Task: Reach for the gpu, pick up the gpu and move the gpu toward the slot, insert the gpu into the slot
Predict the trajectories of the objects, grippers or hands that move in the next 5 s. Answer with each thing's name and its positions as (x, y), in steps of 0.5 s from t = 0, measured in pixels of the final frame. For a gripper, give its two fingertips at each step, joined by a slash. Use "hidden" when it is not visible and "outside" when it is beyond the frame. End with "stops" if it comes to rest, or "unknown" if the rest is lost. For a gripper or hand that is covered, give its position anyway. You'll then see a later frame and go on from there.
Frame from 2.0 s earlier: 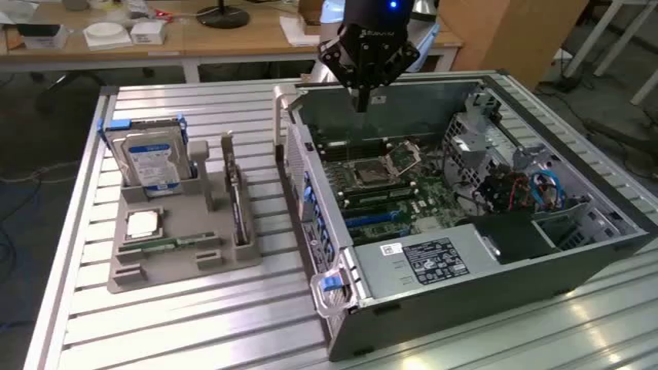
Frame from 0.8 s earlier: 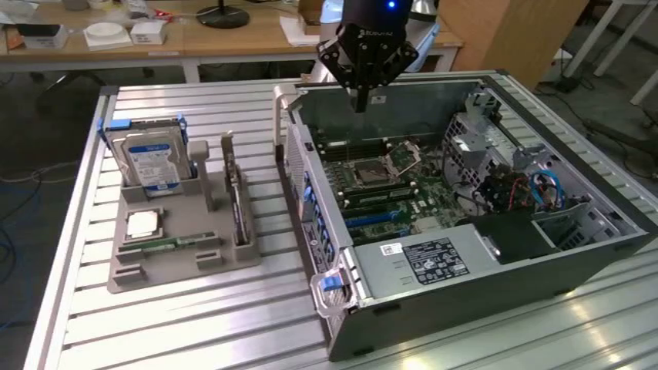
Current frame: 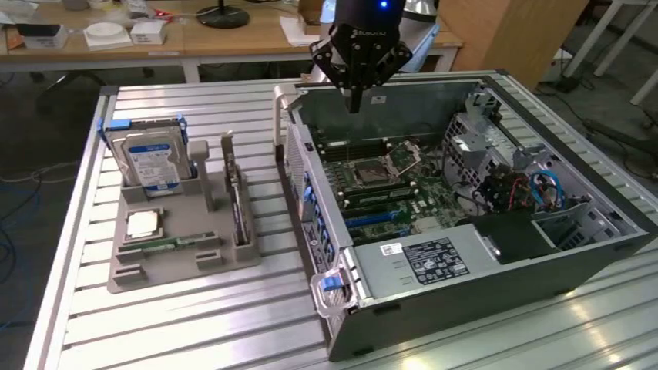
gripper: (352, 110)/(351, 110) (348, 110)/(348, 110) (344, 111)/(344, 111) (339, 111)/(339, 111) (333, 112)/(333, 112) (327, 112)/(326, 112) (320, 113)/(320, 113) (315, 113)/(314, 114) (308, 114)/(308, 114) (303, 115)/(302, 115) (296, 115)/(296, 115)

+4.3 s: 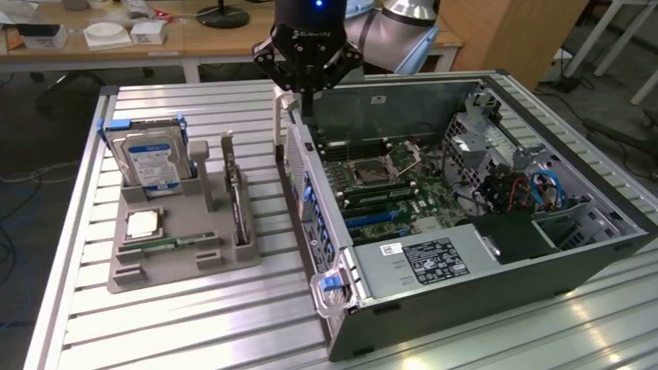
gripper: (305, 114)/(305, 114) (299, 115)/(299, 115) (293, 116)/(292, 116) (286, 116)/(286, 116) (280, 117)/(279, 117) (273, 117)/(273, 117) (266, 118)/(266, 118) (260, 119)/(259, 119) (252, 119)/(252, 119) (245, 120)/(245, 120) (238, 121)/(238, 121)

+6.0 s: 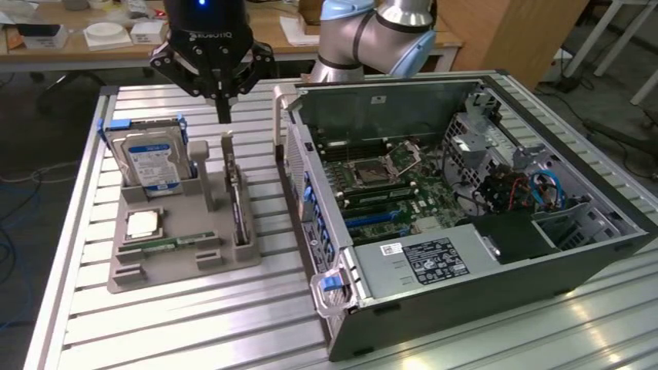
gripper: (225, 122)/(225, 122) (225, 122)/(225, 122) (225, 122)/(225, 122) (226, 122)/(225, 122) (231, 122)/(219, 122) (240, 120)/(210, 123) (240, 123)/(210, 126) (241, 128)/(211, 132) (241, 134)/(211, 138) (241, 140)/(211, 145) (241, 148)/(212, 152)

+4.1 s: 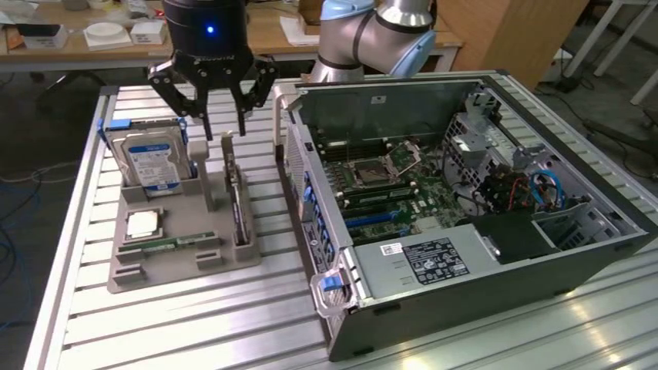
gripper: (241, 135)/(211, 139) (241, 142)/(212, 146) (241, 149)/(212, 154) (242, 156)/(213, 161) (242, 161)/(214, 166) (243, 165)/(215, 169) (244, 169)/(216, 173) (244, 174)/(217, 178) (245, 179)/(218, 183) (245, 183)/(218, 187) (246, 188)/(219, 192)

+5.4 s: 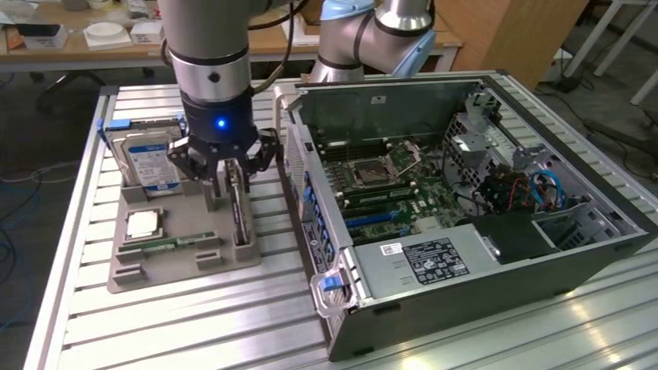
gripper: (246, 191)/(220, 195) (247, 196)/(221, 200) (247, 201)/(222, 204) (249, 204)/(223, 207) stops

